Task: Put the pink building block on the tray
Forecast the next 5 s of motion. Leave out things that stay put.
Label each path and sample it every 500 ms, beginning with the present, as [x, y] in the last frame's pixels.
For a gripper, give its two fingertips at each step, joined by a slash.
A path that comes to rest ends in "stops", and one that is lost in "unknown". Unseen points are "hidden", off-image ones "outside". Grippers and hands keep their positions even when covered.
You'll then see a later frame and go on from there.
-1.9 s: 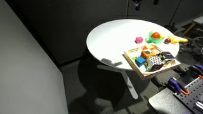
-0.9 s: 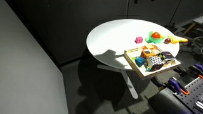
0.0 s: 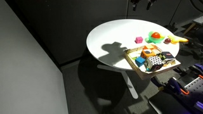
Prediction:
gripper: [148, 10]/[135, 11] [147, 16]/[136, 17] [145, 21]/[136, 23] [144, 21]/[135, 23] [144, 22]/[135, 24] [146, 27]/[138, 29] [147, 30]/[139, 32] [146, 32]/[138, 34] [144, 34]/[136, 36] [143, 35]/[135, 37] [143, 36]/[135, 38]

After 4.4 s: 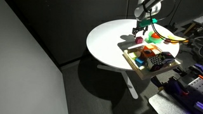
pink building block: [139, 40] [139, 40] [139, 39] [140, 39] [140, 35] [141, 35] [143, 37] [145, 40] [147, 44] [145, 48] [144, 51]
gripper: [143, 35]/[135, 37] [143, 36]/[135, 38] [142, 37]/[137, 39] [142, 36]/[137, 38] [142, 32]/[137, 34] [143, 32]/[138, 34] [144, 35]/[139, 37] [147, 37]/[142, 39] [149, 40]/[144, 43] [152, 42]/[146, 46] [154, 39]/[146, 44]

